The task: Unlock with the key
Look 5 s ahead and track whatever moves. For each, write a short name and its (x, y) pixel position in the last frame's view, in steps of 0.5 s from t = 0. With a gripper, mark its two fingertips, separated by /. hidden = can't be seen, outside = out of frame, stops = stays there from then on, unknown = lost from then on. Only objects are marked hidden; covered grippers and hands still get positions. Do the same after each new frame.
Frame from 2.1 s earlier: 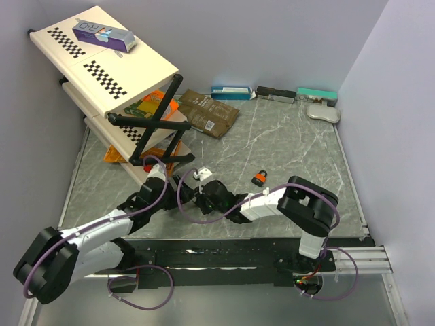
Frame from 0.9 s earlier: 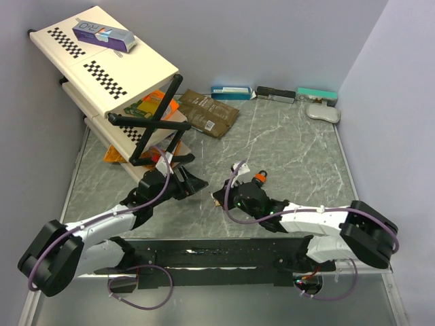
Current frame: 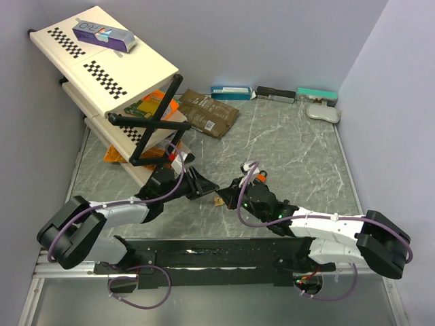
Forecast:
small silver keys on a ring: (217, 192) (217, 192) (216, 191) (217, 191) (220, 192) (223, 193) (233, 191) (241, 190) (243, 191) stops
robot's left gripper: (214, 189)/(218, 186) (218, 187)/(218, 187) (217, 186)/(217, 186) (219, 188)/(219, 188) (221, 189)/(221, 189) (219, 187)/(224, 190) (212, 181)/(225, 186) (211, 190)/(225, 195) (217, 198)/(230, 206) (220, 202)/(237, 210) (215, 201)/(234, 206)
robot's right gripper: (219, 191)/(219, 191) (219, 191)/(219, 191) (215, 192)/(224, 189) (214, 200)/(220, 193) (214, 197)/(215, 196) (216, 195)/(216, 195) (233, 188)/(233, 188) (242, 186)/(242, 186) stops

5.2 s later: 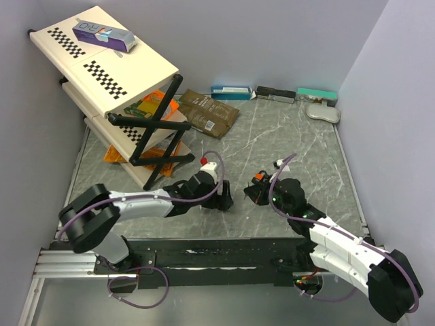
small silver keys on a ring: (245, 192) hidden hidden hidden hidden (225, 189) (224, 192) (226, 196) (225, 196) (224, 197) (239, 187)
robot's left gripper: (213, 198)/(232, 202) (225, 180)/(243, 179) (228, 186)/(239, 185) (237, 187)/(238, 187) (234, 186)/(234, 186) (221, 180)/(221, 180) (225, 186)/(225, 187) (227, 192)/(227, 192) (228, 191)/(228, 192) (227, 191)/(227, 192) (219, 187)/(231, 198)
robot's right gripper: (245, 189)/(245, 189) (234, 192)/(234, 192) (237, 191)/(237, 191) (236, 192)/(236, 192) (231, 194)/(243, 191) (227, 194)/(237, 188) (226, 200)/(229, 194) (225, 200)/(227, 195) (222, 200)/(222, 198) (221, 198)/(221, 198) (240, 184)/(240, 184)

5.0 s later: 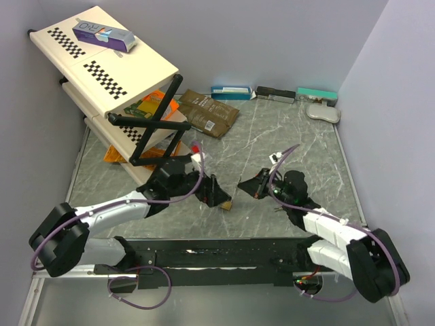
small silver keys on a ring: (237, 187) (253, 187) (255, 191) (255, 191) (254, 192) (247, 200) (235, 212) (225, 212) stops
robot's left gripper: (219, 186)/(231, 197) (217, 194)/(236, 204) (216, 200)/(233, 209) (218, 201)/(232, 208) (222, 200)/(230, 204) (224, 194)/(232, 196) (217, 193)/(225, 192) stops
robot's right gripper: (238, 184)/(238, 184) (256, 181)/(256, 181) (257, 185)/(257, 185) (257, 185)/(257, 185) (257, 185)/(257, 185) (247, 196)/(247, 196) (236, 208)/(236, 208) (224, 208)/(224, 208) stops

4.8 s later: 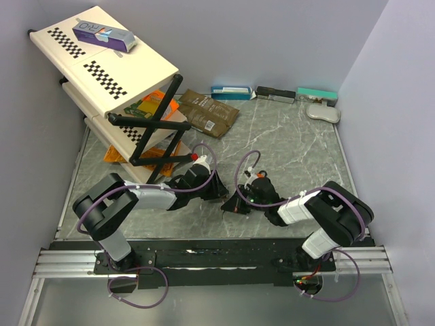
brass padlock: (225, 196) (226, 196) (226, 196) (226, 196) (227, 196) (228, 195) (230, 194) (231, 193) (232, 191) stops
small silver keys on a ring: (223, 211) (224, 211) (225, 211) (226, 210) (226, 209) (227, 207) (229, 205) stops
robot's left gripper: (220, 193)/(228, 192) (220, 193)/(227, 192) (222, 193)/(229, 192) (222, 193)/(229, 191) (223, 193)/(229, 191) (224, 194)/(231, 192) (226, 193)/(233, 191) (228, 191)/(235, 189) (230, 192)/(236, 191) stops
robot's right gripper: (222, 206)/(222, 206) (223, 207)/(223, 207) (223, 206)/(223, 206) (225, 204)/(225, 204) (226, 203)/(226, 203) (228, 201)/(228, 201) (230, 199)/(230, 199) stops

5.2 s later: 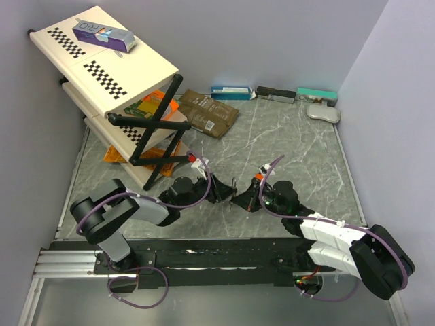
brass padlock: (234, 187) (234, 187) (235, 187) (237, 193) (237, 204) (231, 210) (223, 210) (220, 207) (219, 206) (217, 206) (216, 204)
small silver keys on a ring: (231, 203) (231, 202) (233, 201) hidden (232, 222) (227, 223) (220, 221) (216, 218) stops
robot's left gripper: (233, 190)/(237, 191) (233, 189)/(238, 190) (233, 190)/(238, 191) (235, 193)/(240, 193) (236, 196)/(240, 197) (230, 209)/(233, 212) (223, 210)/(224, 213) (220, 208)/(220, 210) (219, 206)/(219, 209) (217, 206)/(218, 209) (213, 204)/(215, 207)
robot's right gripper: (232, 198)/(232, 198) (232, 197)/(232, 197) (233, 198)/(234, 198) (232, 199)/(241, 197) (236, 188)/(247, 183) (230, 183)/(238, 172) (224, 199)/(227, 186) (221, 205)/(222, 194) (220, 204)/(220, 197) (220, 201)/(221, 197) (220, 197)/(220, 197)

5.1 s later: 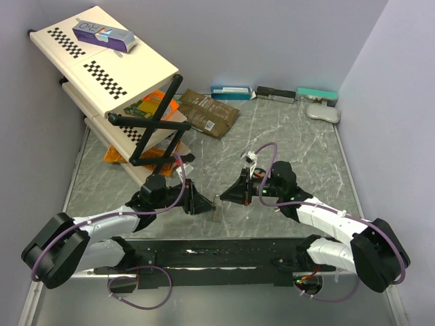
brass padlock: (215, 204) (213, 202) (212, 202) (210, 203) (209, 199) (207, 192) (200, 187) hidden hidden hidden (193, 184)
small silver keys on a ring: (215, 216) (214, 213) (211, 213) (207, 214) (205, 212) (202, 207) (197, 200) (195, 197) stops
robot's left gripper: (212, 204)/(215, 207) (208, 201)/(213, 203) (204, 201)/(211, 203) (204, 204)/(211, 206) (203, 201)/(210, 202) (198, 193)/(206, 194) (190, 187)/(198, 188) (187, 183)/(196, 184) (184, 185)/(204, 189) (191, 180)/(212, 185) (197, 173)/(219, 180)
robot's right gripper: (220, 197)/(220, 197) (217, 194)/(217, 194) (216, 195)/(216, 195) (211, 197)/(219, 194) (219, 196)/(230, 193) (223, 194)/(235, 193) (227, 191)/(239, 189) (228, 192)/(240, 191) (238, 188)/(252, 187) (266, 190)/(282, 195) (279, 199)/(293, 205)

